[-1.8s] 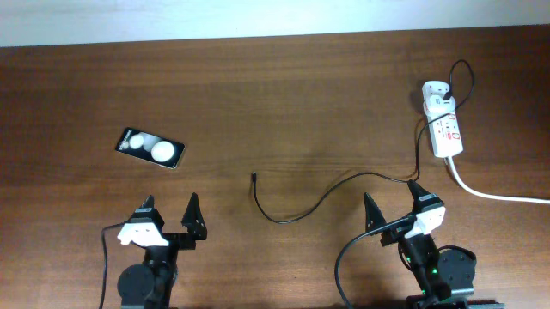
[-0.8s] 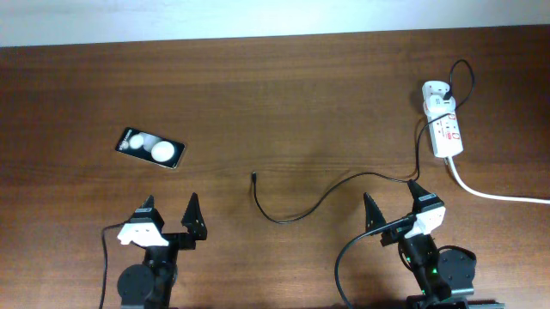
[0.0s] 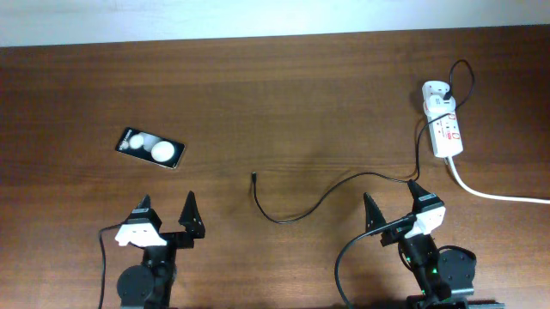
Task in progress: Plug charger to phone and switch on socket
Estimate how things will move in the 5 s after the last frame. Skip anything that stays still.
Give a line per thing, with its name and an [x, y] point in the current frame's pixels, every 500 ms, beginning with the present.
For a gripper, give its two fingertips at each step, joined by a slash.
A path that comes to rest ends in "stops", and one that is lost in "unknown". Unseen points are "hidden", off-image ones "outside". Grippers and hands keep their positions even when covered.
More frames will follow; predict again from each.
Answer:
black phone with white circles: [150, 148] hidden hidden [150, 148] [150, 148] [150, 148] [150, 148] [150, 149] [150, 150] [163, 150] [194, 149]
robot's left gripper: [149, 197]/[190, 193] [146, 176]/[193, 179] [154, 132]/[199, 131] [141, 154]/[179, 131] [147, 149]/[170, 119] [143, 153]/[163, 122] [149, 163]/[169, 134] [148, 169]/[167, 140] [149, 167]/[165, 142] [161, 168]/[168, 144] [210, 161]/[207, 137]

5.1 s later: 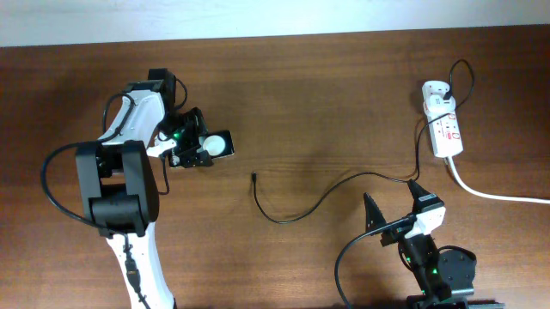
robot's left gripper: [213, 165]/[208, 135] [197, 165]/[206, 132] [152, 117]/[191, 100] [162, 106]/[200, 120] [182, 114]/[202, 144] [200, 123]/[213, 155] [200, 132]/[212, 163] [201, 133]/[212, 164] [203, 138]/[213, 165] [197, 143]/[215, 162] [202, 152]/[229, 148]

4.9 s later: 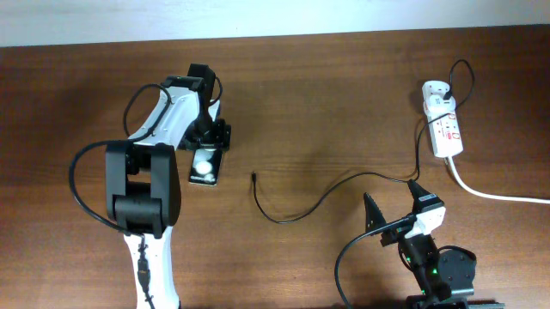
black phone with white circles: [207, 154] [217, 156] [226, 158] [226, 158] [229, 157] [232, 156] [229, 157] [242, 150] [251, 145] stops
robot's left gripper: [198, 150]/[226, 150] [213, 154]/[247, 144] [212, 159]/[248, 151] [211, 172]/[247, 162] [215, 169]/[249, 158] [221, 168]/[247, 159] [219, 168]/[245, 159] [238, 159]/[263, 146] [248, 158]/[268, 138] stops
robot's right gripper: [366, 194]/[408, 181] [366, 194]/[408, 181] [366, 194]/[408, 181] [366, 194]/[408, 181] [366, 194]/[408, 181] [366, 194]/[408, 181] [366, 194]/[408, 181] [366, 194]/[408, 181] [366, 194]/[408, 181] [366, 194]/[408, 181] [350, 203]/[366, 201]

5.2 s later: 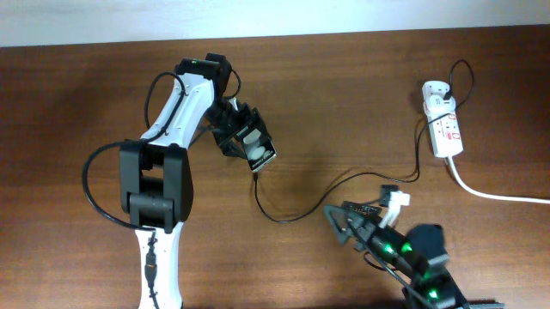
black phone with white circles: [252, 142] [252, 142] [285, 118] [303, 114] [298, 124] [265, 118] [258, 118] [257, 112] [244, 112] [245, 127] [265, 136]
robot's left gripper: [249, 154]/[270, 137] [249, 154]/[270, 136] [218, 131]/[252, 108] [227, 141]/[255, 132] [244, 155]/[266, 145] [243, 133]/[262, 123] [266, 120]/[275, 110] [268, 115]/[270, 111] [255, 116]/[255, 116] [252, 129]/[252, 129] [270, 137]/[270, 137]
robot's right gripper: [327, 206]/[343, 203] [254, 155]/[276, 157] [280, 141]/[280, 142] [328, 126]/[329, 126] [311, 136]/[312, 136] [281, 131]/[281, 131] [274, 130]/[274, 131] [275, 126]/[275, 126] [304, 117]/[313, 125] [329, 174]/[358, 184] [332, 179]/[362, 189]

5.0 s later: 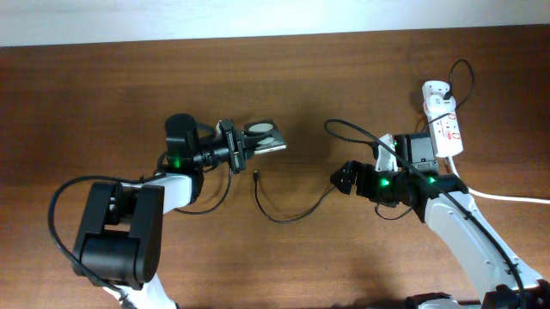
black phone with white circles: [265, 136] [264, 136] [262, 136] [228, 130] [193, 124] [201, 129] [224, 133] [251, 127] [264, 115] stops
black charger cable: [370, 173] [370, 173] [370, 173] [370, 173] [370, 173] [373, 171] [380, 172] [385, 178] [381, 173] stops
robot's left gripper: [270, 137]/[270, 137] [270, 136]/[270, 136] [270, 136]/[270, 136] [228, 128]/[228, 128] [201, 126]/[201, 126] [204, 131]/[204, 131] [235, 138]/[235, 138] [260, 130]/[260, 130] [272, 119]/[272, 119] stops
robot's right gripper: [332, 179]/[362, 189] [332, 179]/[362, 189] [332, 178]/[361, 187] [267, 193]/[297, 181] [244, 198]/[268, 188] [270, 190]/[270, 190] [282, 189]/[282, 189] [295, 197]/[296, 197] [287, 178]/[287, 178] [285, 172]/[286, 172] [284, 174]/[284, 174]

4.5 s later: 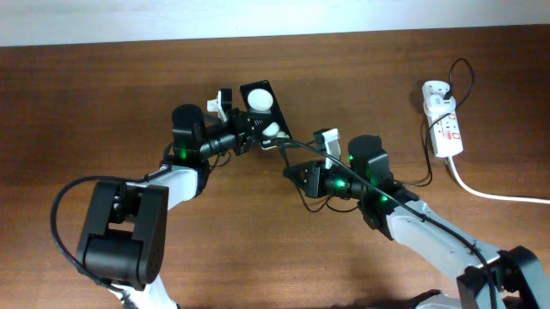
black phone with white circles: [266, 114] [266, 114] [267, 115] [268, 115] [268, 111] [275, 111] [279, 123] [264, 135] [250, 148] [239, 150] [237, 151]
robot's left gripper: [273, 119]/[273, 119] [273, 119]/[273, 119] [273, 119]/[273, 119] [275, 119]/[275, 119] [278, 117]/[278, 117] [281, 113]/[281, 113] [291, 129]/[291, 129] [268, 150]/[268, 150] [250, 155]/[261, 151] [232, 158]/[259, 145] [198, 175]/[227, 156]
robot's right gripper: [285, 172]/[286, 172] [284, 174]/[284, 174] [284, 174]/[284, 174] [284, 174]/[284, 174] [284, 170]/[284, 170] [285, 166]/[285, 166] [281, 173]/[303, 174] [318, 195]/[351, 192] [318, 196]/[351, 192] [319, 198]/[352, 195] [321, 198]/[355, 196]

